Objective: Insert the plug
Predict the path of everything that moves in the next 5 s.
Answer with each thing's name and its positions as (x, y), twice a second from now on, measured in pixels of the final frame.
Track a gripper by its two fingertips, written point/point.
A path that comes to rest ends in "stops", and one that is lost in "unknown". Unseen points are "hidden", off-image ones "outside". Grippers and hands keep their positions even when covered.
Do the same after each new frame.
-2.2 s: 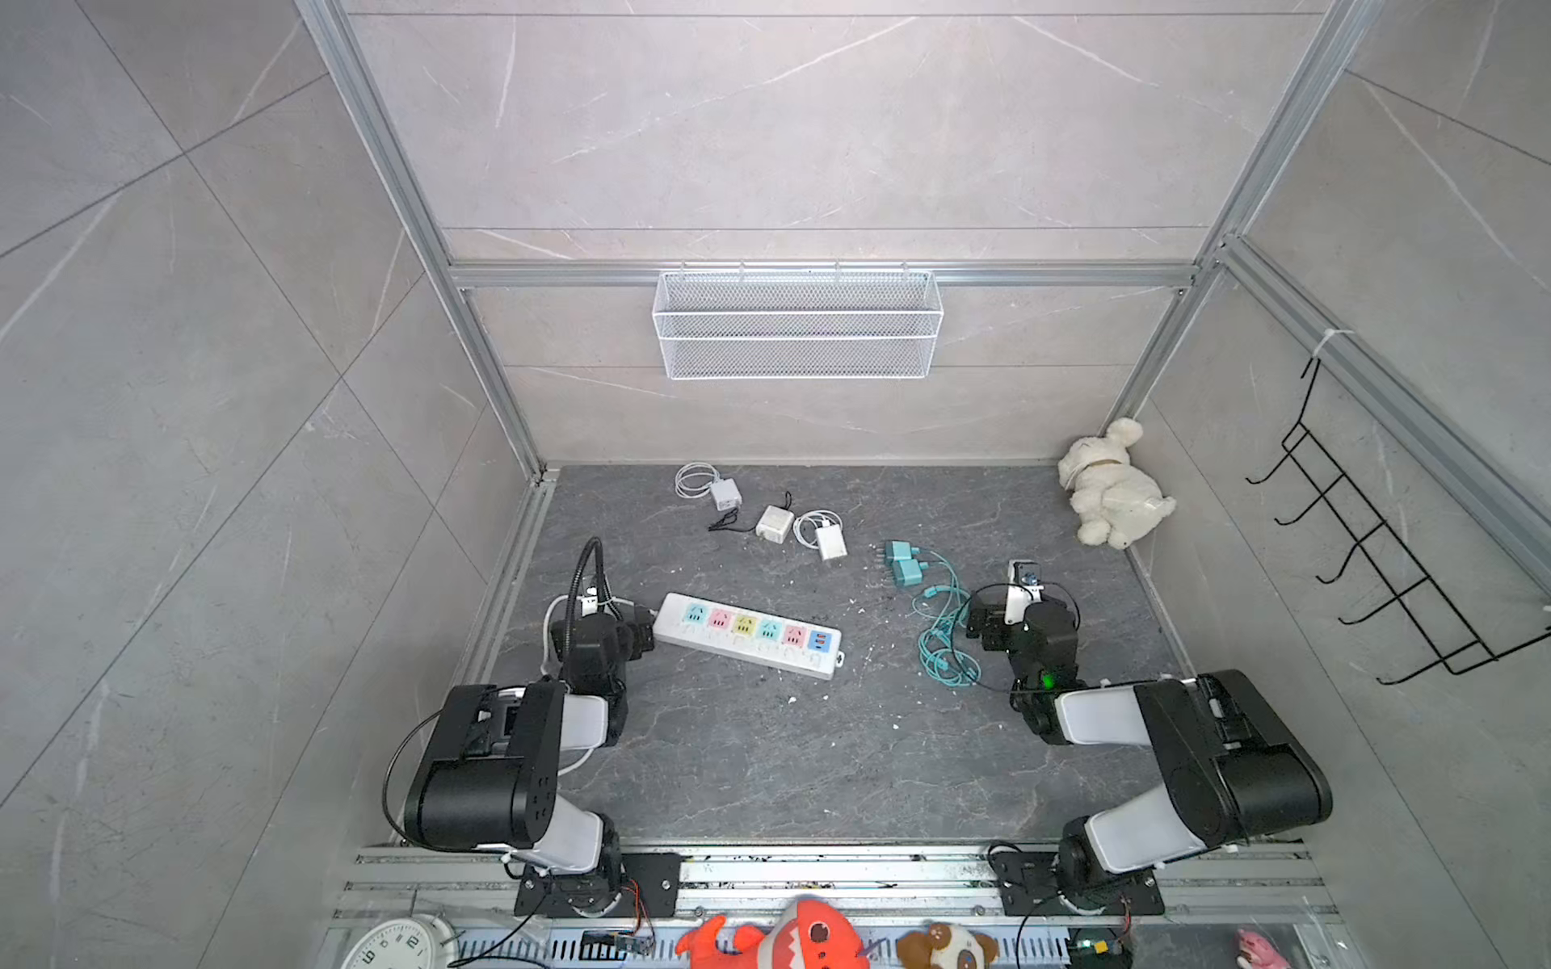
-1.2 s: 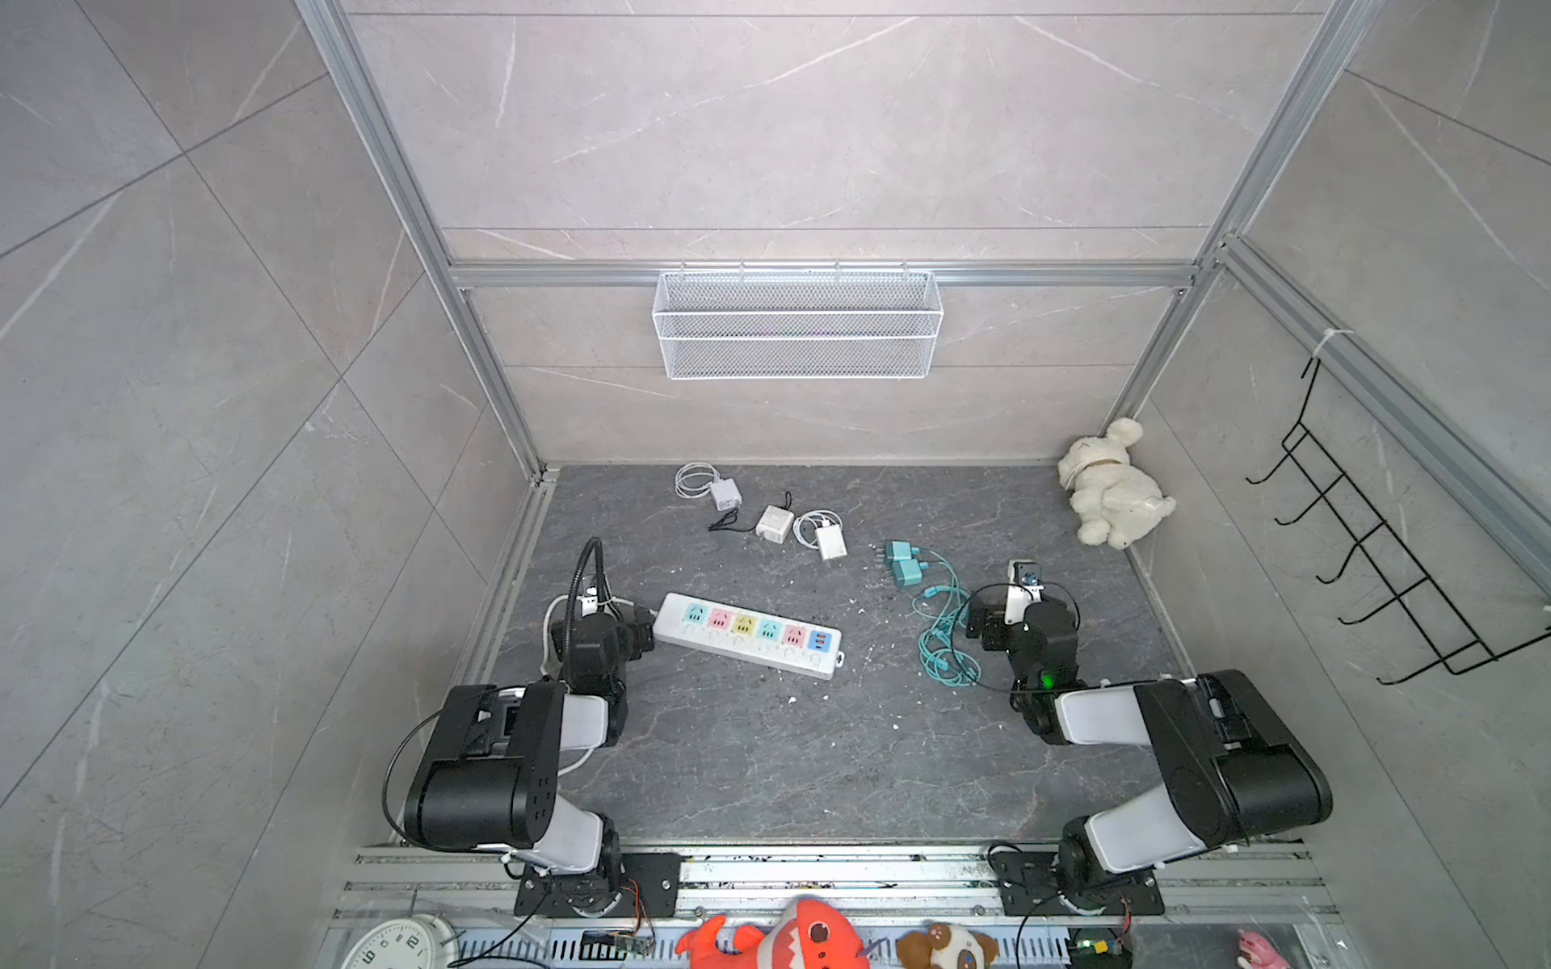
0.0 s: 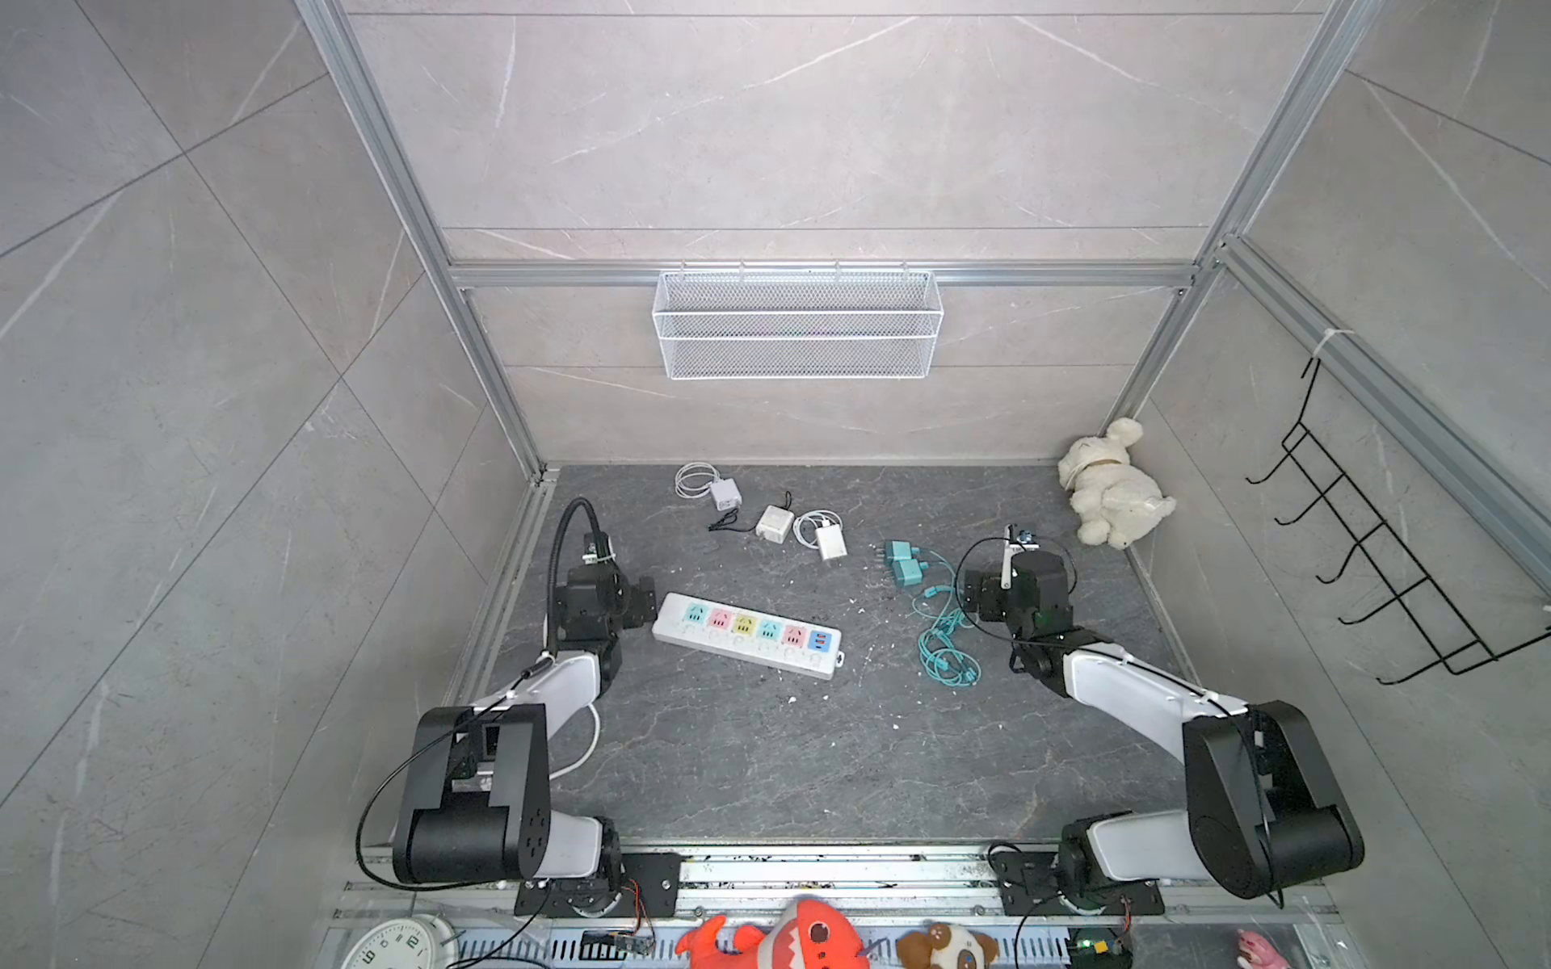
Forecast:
white power strip with coloured sockets: (749, 635) (749, 635) (749, 635) (749, 635) (750, 636) (764, 646) (805, 677) (846, 707) stops
robot's left gripper: (583, 589)/(642, 582) (605, 596)/(662, 582) (619, 620)/(673, 594) (635, 611)/(684, 581) (639, 617)/(685, 586) (680, 629)/(726, 604) (736, 664)/(785, 643) (740, 663)/(794, 640) (760, 566)/(812, 552) (778, 551)/(822, 543) (804, 546)/(845, 537)
robot's right gripper: (971, 573)/(1032, 574) (936, 585)/(996, 590) (896, 608)/(955, 615) (865, 626)/(922, 630) (859, 626)/(915, 630) (866, 619)/(923, 622) (894, 589)/(950, 597) (894, 574)/(949, 579) (893, 570)/(947, 573) (909, 571)/(965, 577) (905, 566)/(960, 573)

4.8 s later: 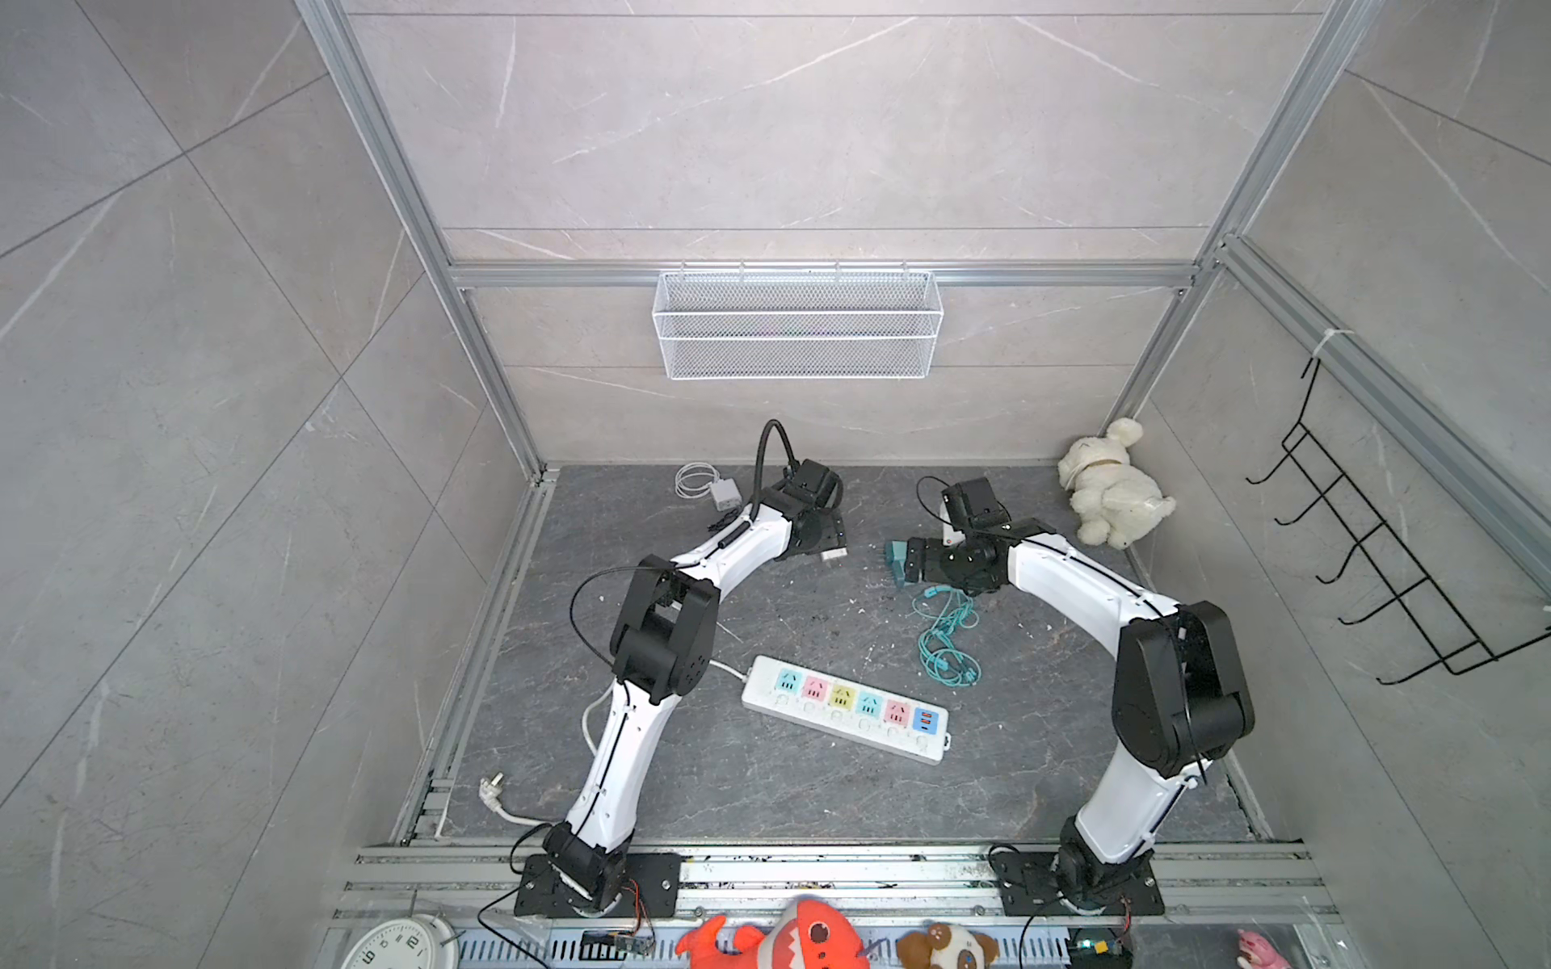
white charger with white cable: (829, 540) hidden hidden hidden hidden (841, 546) (853, 577) stops
robot's left gripper: (795, 545)/(837, 536) (813, 554)/(853, 545) (821, 557)/(855, 549) (823, 556)/(847, 551) (825, 567)/(849, 567) (829, 565)/(852, 576) (839, 589)/(856, 608) (853, 574)/(869, 594) (857, 581)/(873, 602) stops
robot's right gripper: (906, 567)/(961, 575) (902, 554)/(955, 562) (898, 558)/(950, 566) (891, 565)/(940, 574) (901, 576)/(952, 584) (907, 578)/(955, 587) (902, 574)/(933, 583) (876, 579)/(905, 586) (863, 574)/(889, 579) (850, 577)/(872, 579) (846, 580)/(865, 580)

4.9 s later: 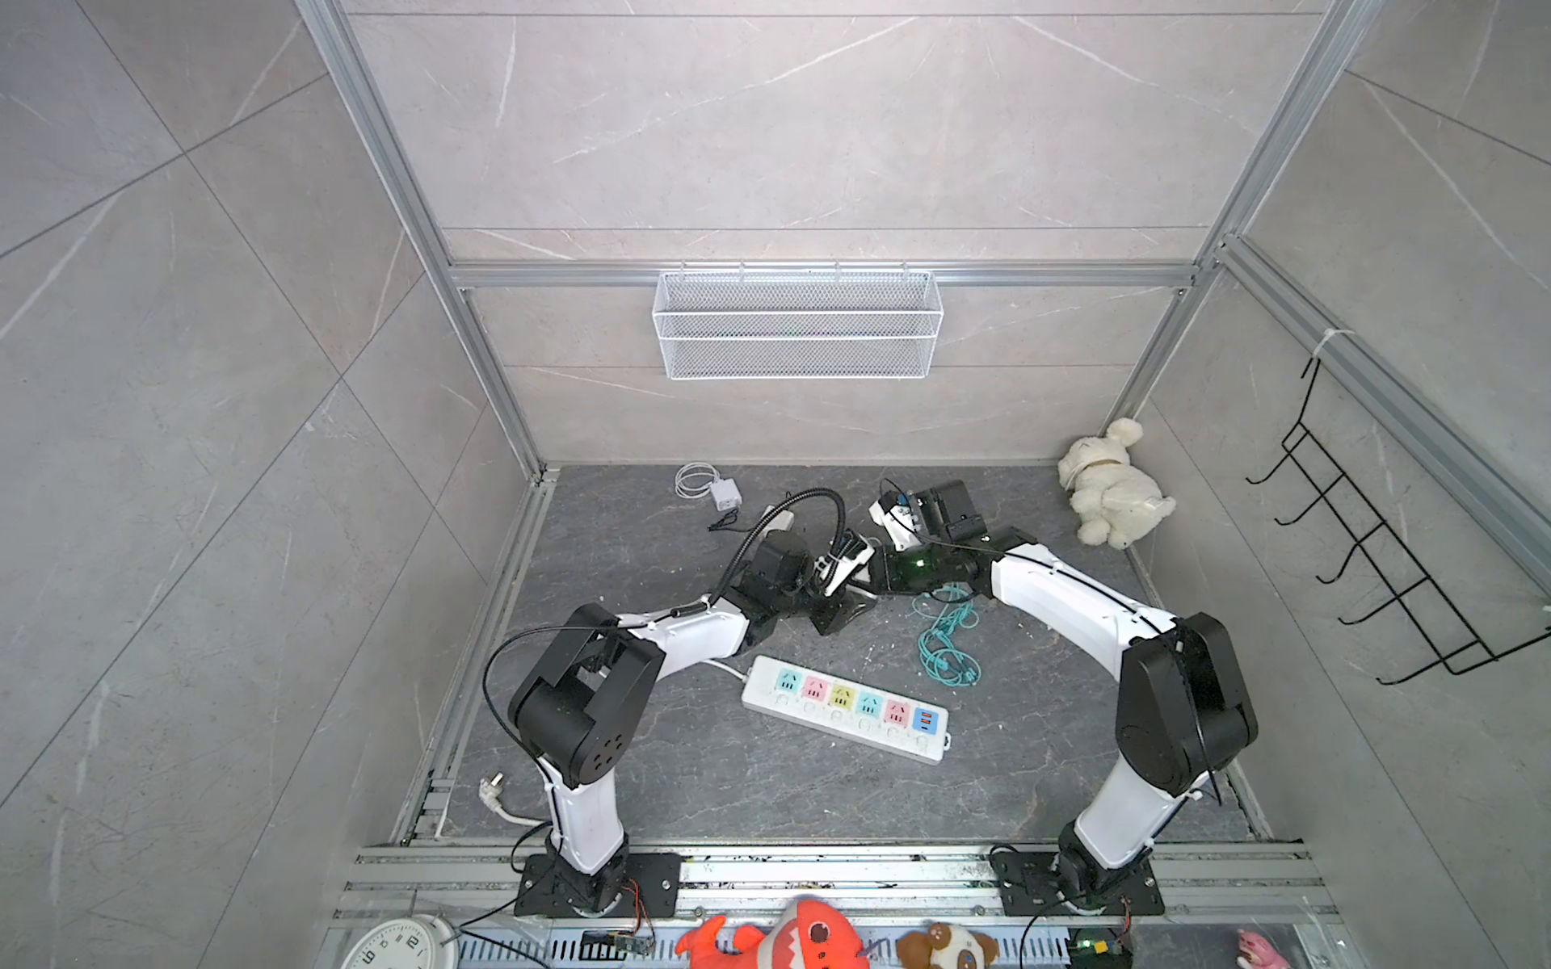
white charger with white cable: (863, 574) (863, 574) (863, 577) (868, 578) (882, 581) (880, 601) (841, 633) (805, 647) (786, 655) stops
robot's left gripper: (861, 584)/(875, 605) (860, 586)/(875, 607) (860, 583)/(880, 611) (844, 574)/(872, 610) (784, 585)/(822, 616) (723, 594)/(771, 615) (690, 626)/(741, 635) (671, 661)/(723, 662) stops
robot's right gripper: (846, 580)/(865, 580) (848, 581)/(864, 581) (847, 587)/(859, 586) (854, 582)/(866, 581) (874, 571)/(888, 569) (870, 593)/(884, 590) (832, 628)/(844, 621) (796, 657)/(806, 646) (779, 668)/(787, 655) stops

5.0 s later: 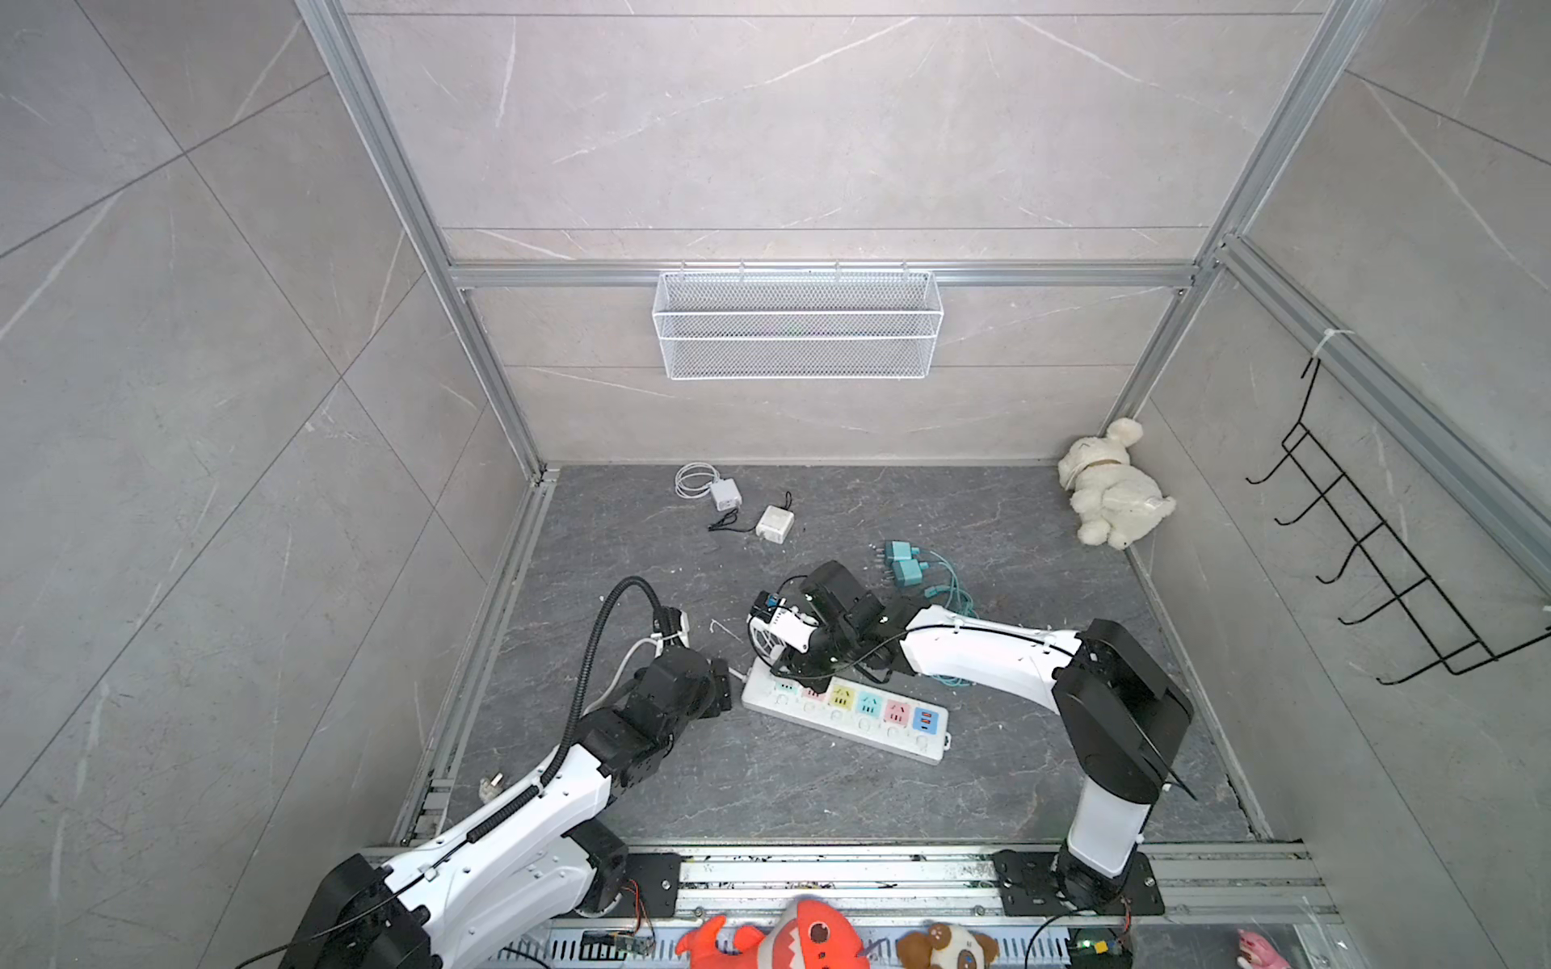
robot's left gripper: (674, 671)/(724, 665) (675, 671)/(725, 665) (678, 666)/(728, 661) (679, 648)/(730, 644) (676, 626)/(729, 623) (670, 628)/(723, 625) (660, 637)/(713, 632) (662, 608)/(722, 605) (668, 561)/(727, 562) (676, 527)/(729, 527) (703, 510)/(750, 513)
robot's right gripper: (775, 672)/(781, 658) (777, 677)/(784, 663) (779, 680)/(785, 665) (781, 682)/(788, 668) (780, 683)/(787, 668) (793, 702)/(808, 675) (794, 692)/(813, 659) (803, 682)/(823, 647) (814, 653)/(837, 620) (823, 591)/(851, 566) (833, 575)/(866, 559)

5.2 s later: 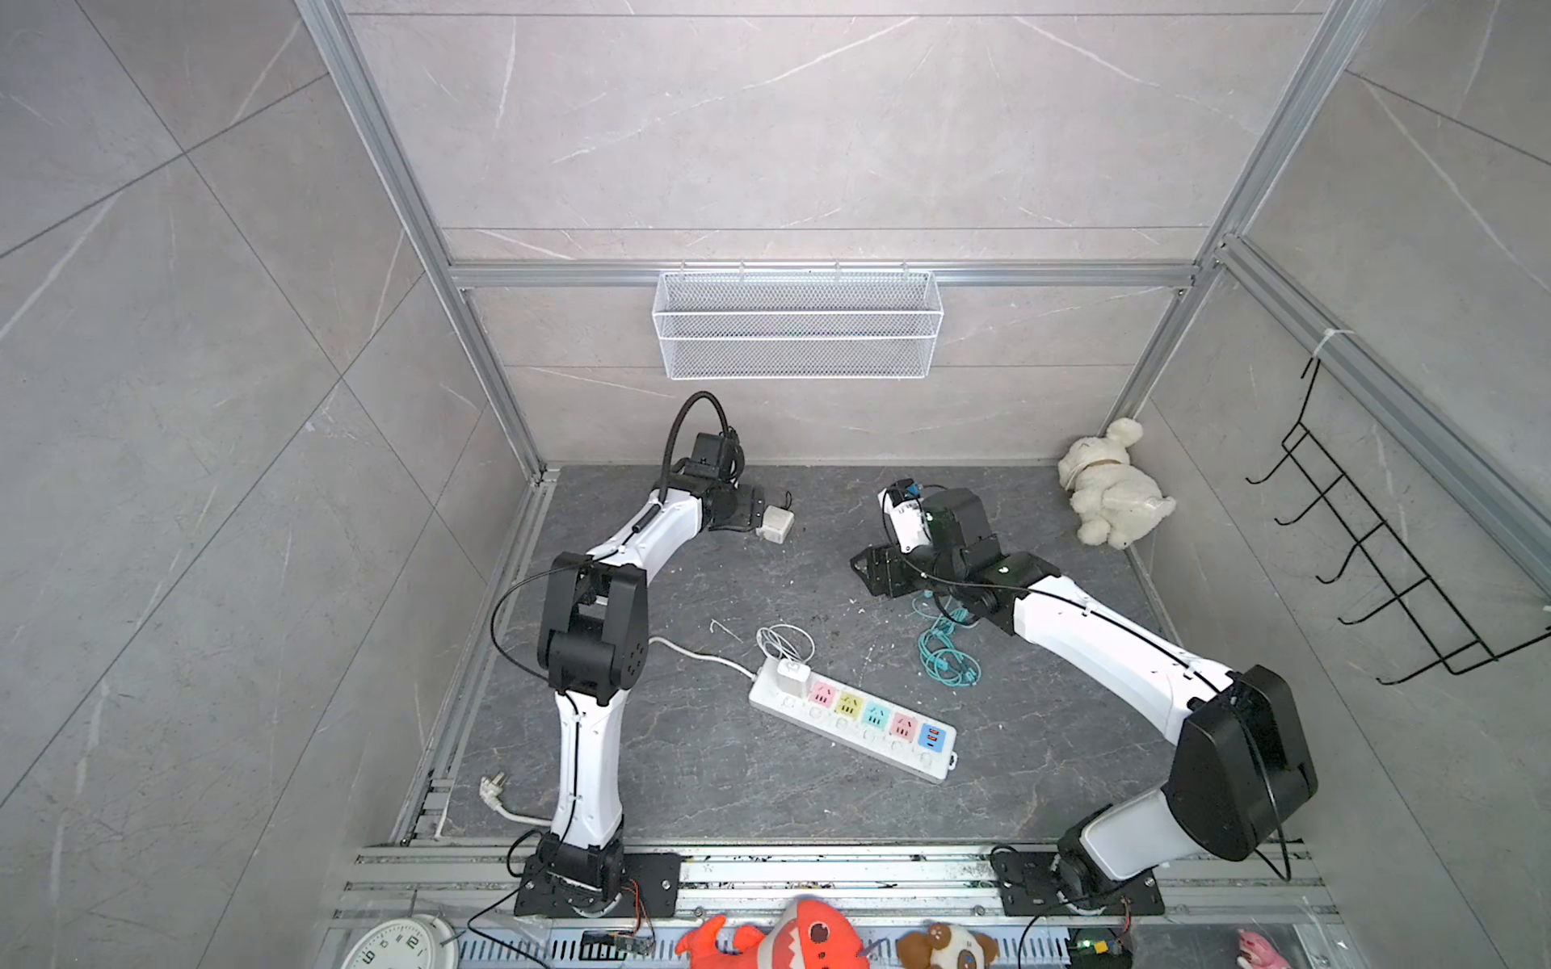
white charger with black cable: (773, 523) (773, 523) (773, 523) (773, 523) hidden hidden (809, 509) (843, 511) (940, 591) (922, 614) (934, 632)
robot's left gripper: (716, 504)/(762, 509) (753, 511)/(796, 521) (754, 519)/(796, 530) (757, 521)/(798, 531) (768, 528)/(798, 536) (769, 533)/(795, 541) (790, 511)/(819, 522) (832, 514)/(859, 527) (922, 581)/(942, 611) (908, 606)/(927, 639) (917, 622)/(933, 658)
robot's right gripper: (852, 563)/(887, 554) (880, 569)/(915, 567) (883, 577)/(918, 576) (889, 578)/(923, 577) (895, 583)/(930, 583) (895, 572)/(929, 571) (902, 573)/(936, 576) (934, 571)/(969, 579) (991, 578)/(1025, 598) (964, 495)/(985, 514) (957, 531)/(969, 543)

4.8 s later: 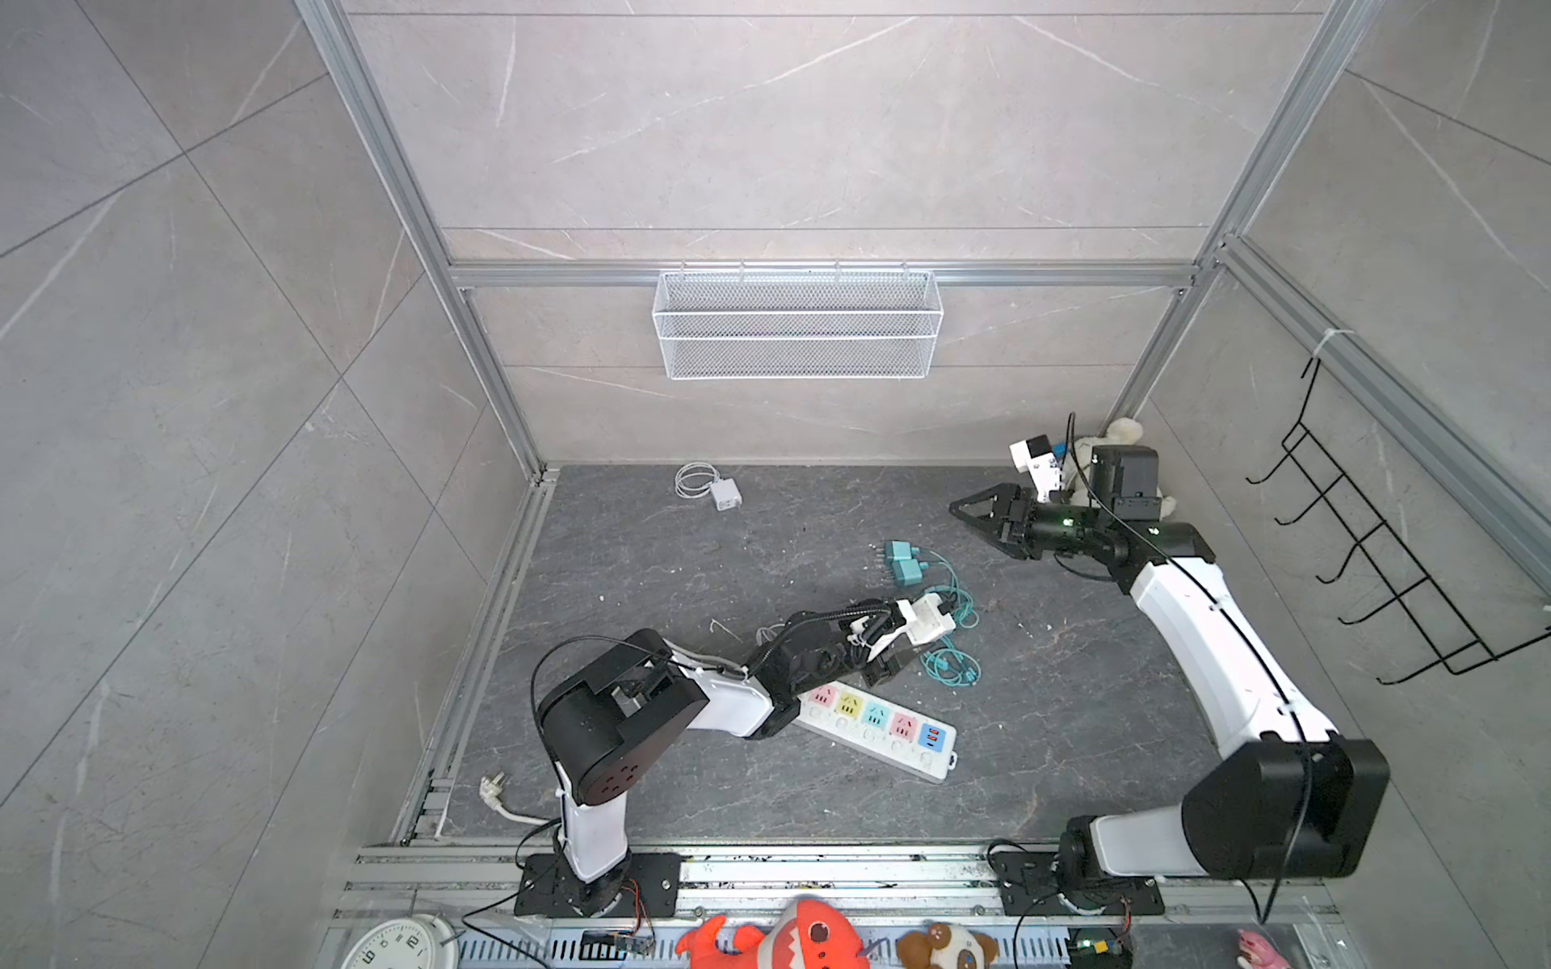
white charger with black cable: (931, 620) (940, 649) (945, 656) (946, 662) (944, 665) (941, 664) (942, 632) (952, 561) (934, 508) (880, 556) (884, 637)
robot's left gripper: (917, 609)/(934, 645) (925, 638)/(940, 676) (934, 647)/(948, 688) (936, 649)/(950, 690) (934, 653)/(948, 693) (932, 652)/(945, 692) (949, 606)/(972, 662) (905, 564)/(933, 616) (826, 533)/(867, 576) (717, 571)/(772, 599) (708, 594)/(761, 615)
robot's right gripper: (950, 509)/(965, 524) (962, 582)/(979, 590) (969, 649)/(995, 656) (948, 670)/(977, 675) (934, 661)/(961, 665) (934, 666)/(952, 667) (934, 631)/(952, 632) (950, 556)/(969, 558) (939, 503)/(956, 504) (878, 552)/(887, 546) (886, 664)/(898, 657)

